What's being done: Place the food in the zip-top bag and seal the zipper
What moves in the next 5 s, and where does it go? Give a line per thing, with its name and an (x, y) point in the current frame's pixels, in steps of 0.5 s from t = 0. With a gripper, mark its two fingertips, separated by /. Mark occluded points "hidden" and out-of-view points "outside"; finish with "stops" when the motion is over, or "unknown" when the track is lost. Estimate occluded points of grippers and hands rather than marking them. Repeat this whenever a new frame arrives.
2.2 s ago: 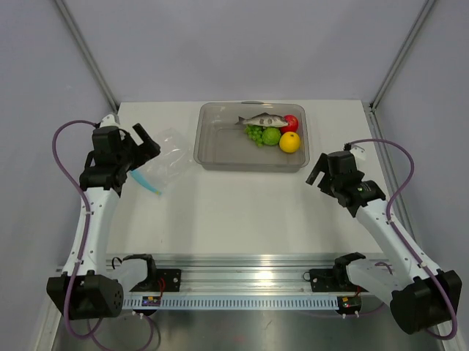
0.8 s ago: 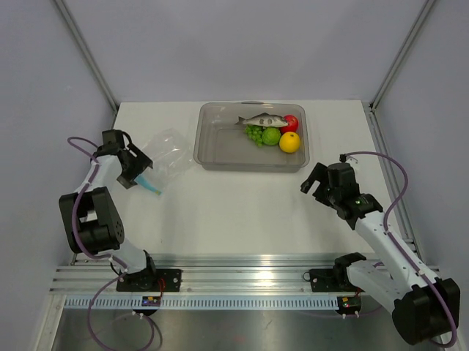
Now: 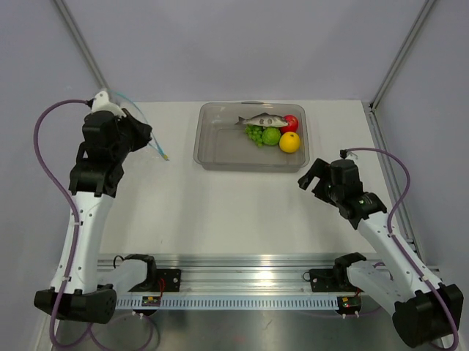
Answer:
clear zip-top bag with blue zipper: (138, 139) (180, 173) (212, 192) (220, 194) (235, 194) (245, 196) (246, 197) (248, 194) (247, 191) (237, 184) (229, 184)
robot's left gripper: (149, 127)/(149, 127) (194, 172)/(194, 172) (191, 179)/(191, 179) (228, 191)/(228, 191) (243, 188)/(243, 188) (248, 187)/(248, 187) (245, 185)/(252, 188) (211, 170)/(227, 172) (229, 179)/(238, 179) (225, 168)/(225, 168) (215, 184)/(215, 184)
robot's right gripper: (300, 180)/(321, 191) (299, 174)/(319, 184) (294, 174)/(314, 185) (283, 173)/(302, 184) (268, 172)/(287, 181) (245, 168)/(261, 175) (247, 178)/(247, 178) (250, 176)/(250, 176) (248, 176)/(248, 176) (249, 177)/(249, 177) (249, 182)/(249, 182)

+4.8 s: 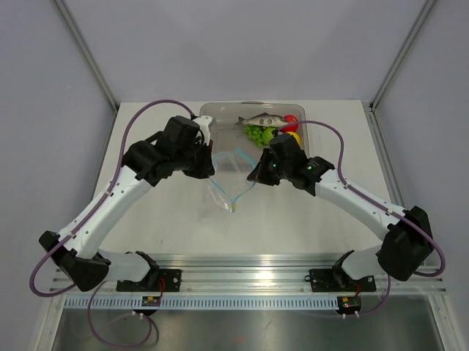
clear zip-top bag with blue zipper: (230, 180) (226, 193) (219, 195) (221, 193) (221, 192) (219, 192) (205, 194) (216, 192) (220, 190) (223, 189) (225, 187)
large yellow-orange fruit: (289, 142) (289, 142) hidden (289, 142) (289, 142) (289, 141) (287, 140) (288, 140) (276, 151) (258, 165) (242, 180)
robot's left gripper: (214, 172)/(214, 172) (215, 186)/(215, 186) (215, 185)/(215, 185) (216, 183)/(216, 183) (215, 181)/(215, 181) (215, 181)/(215, 181) (197, 185)/(197, 185) (213, 182)/(213, 182) (227, 173)/(227, 173) (231, 171)/(231, 171) (232, 171)/(232, 171)
robot's right gripper: (249, 178)/(249, 178) (249, 185)/(255, 187) (267, 142)/(285, 147) (277, 133)/(298, 136) (279, 142)/(299, 141) (279, 144)/(299, 143) (279, 141)/(295, 140) (281, 142)/(298, 142) (279, 142)/(297, 143) (248, 170)/(263, 165) (238, 181)/(255, 176)

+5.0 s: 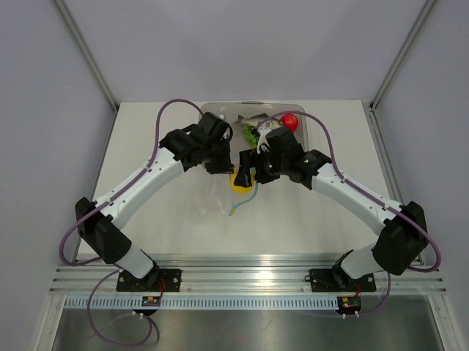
large yellow-orange fruit: (242, 181) (223, 189) (222, 191) (211, 194) (211, 194) (209, 193) stops
round green fruit: hidden (267, 139) (267, 139) hidden (267, 139) (267, 139) (267, 139) (266, 140) (271, 146) (266, 146) (240, 169)
robot's left gripper: (233, 171)/(233, 171) (235, 173)/(235, 173) (231, 173)/(231, 173) (215, 178)/(215, 178) (218, 178)/(218, 178) (215, 174)/(215, 174) (216, 173)/(216, 173) (218, 172)/(218, 172) stops
robot's right gripper: (235, 183)/(254, 177) (248, 169)/(266, 165) (257, 188)/(257, 188) (245, 176)/(245, 176) (245, 162)/(264, 159) (262, 141)/(284, 143) (263, 131)/(284, 135) (258, 135)/(276, 139) (263, 142)/(278, 146) (270, 133)/(287, 137) (233, 164)/(250, 162)

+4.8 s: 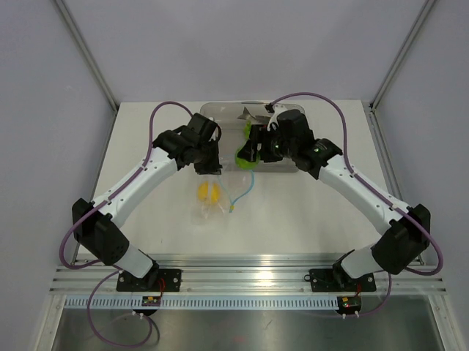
clear zip-top bag with blue zipper: (221, 189) (222, 189) (221, 188) (221, 188) (221, 188) (219, 190) (217, 192) (219, 189) (231, 183) (230, 182) (226, 182)
large yellow-orange fruit: (208, 192) (207, 192) (205, 192) (204, 192) (204, 192) (204, 192) (203, 192) (203, 192) (221, 191) (217, 191) (212, 190)
round green fruit: (246, 158) (226, 193) (224, 193) (223, 193) (223, 193) (222, 195) (221, 196) (222, 194) (236, 188) (234, 190) (230, 191)
grey toy fish: (263, 127) (263, 127) (263, 127) (263, 127) (263, 128) (263, 130) (265, 131) (264, 126) (243, 144) (235, 147) (246, 179)
robot's left gripper: (220, 172)/(220, 172) (220, 171)/(220, 171) (218, 171)/(218, 171) (218, 171)/(218, 171) (218, 172)/(218, 172) (218, 175)/(218, 175) (218, 176)/(218, 176) (219, 172)/(219, 172) (223, 162)/(223, 162) (226, 159)/(226, 159) (230, 157)/(230, 157)
robot's right gripper: (240, 154)/(257, 154) (226, 176)/(248, 172) (261, 140)/(280, 140) (257, 136)/(276, 129) (257, 132)/(276, 124) (262, 134)/(272, 130) (266, 136)/(277, 133) (262, 130)/(273, 130) (242, 152)/(250, 151) (241, 156)/(245, 157) (239, 167)/(239, 167)

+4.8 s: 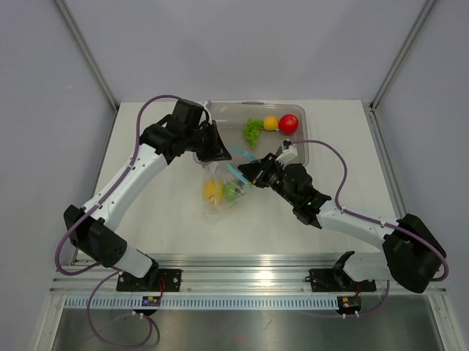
large yellow-orange fruit: (214, 190) (209, 190) (205, 190) (208, 190) (209, 190) (211, 190) (211, 190) (209, 189) (211, 189) stops
grey toy fish: (245, 179) (248, 177) (251, 176) (248, 175) (249, 174) (245, 173) (234, 177) (227, 186) (233, 187) (233, 186) (231, 183)
robot's right gripper: (240, 166)/(240, 166) (240, 163)/(241, 163) (277, 150)/(292, 159) (260, 164)/(272, 173) (260, 165)/(262, 166) (266, 159)/(266, 159) (244, 169)/(244, 169) (231, 171)/(243, 175) (261, 161)/(274, 166) (255, 178)/(264, 182) (253, 178)/(253, 178)

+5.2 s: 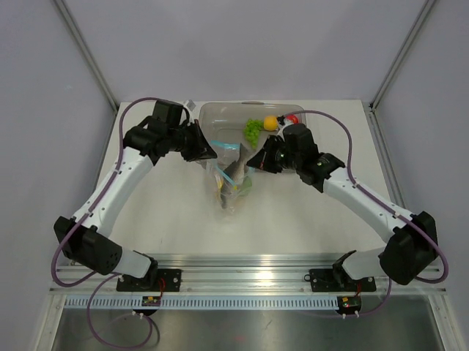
clear zip-top bag with blue zipper: (230, 175) (225, 170) (223, 163) (223, 167) (214, 169) (216, 184) stops
large yellow-orange fruit: (226, 187) (221, 179) (223, 171) (223, 170) (205, 170) (206, 187) stops
round green fruit: (242, 186) (231, 191) (230, 194) (227, 195) (204, 193) (204, 208) stops
grey toy fish: (233, 174) (228, 170) (229, 165) (228, 169) (217, 175) (217, 191) stops
bunch of green grapes: (253, 132) (253, 132) (253, 132) (253, 132) (253, 132) (253, 132) (253, 132) (253, 132) (253, 132) (254, 132) (263, 124)
robot's left gripper: (216, 155)/(216, 155) (207, 155)/(207, 155) (203, 146)/(203, 146) (206, 147)/(206, 147) (206, 172)/(206, 172) (202, 163)/(202, 163) (205, 171)/(205, 171) (205, 171)/(205, 171) stops
robot's right gripper: (248, 164)/(248, 164) (237, 170)/(237, 170) (243, 150)/(243, 150) (242, 151)/(242, 151) (239, 176)/(239, 176) (240, 176)/(240, 176) (242, 163)/(260, 163) (256, 130)/(277, 133) (242, 128)/(263, 130) (251, 138)/(256, 138) (257, 133)/(260, 133)

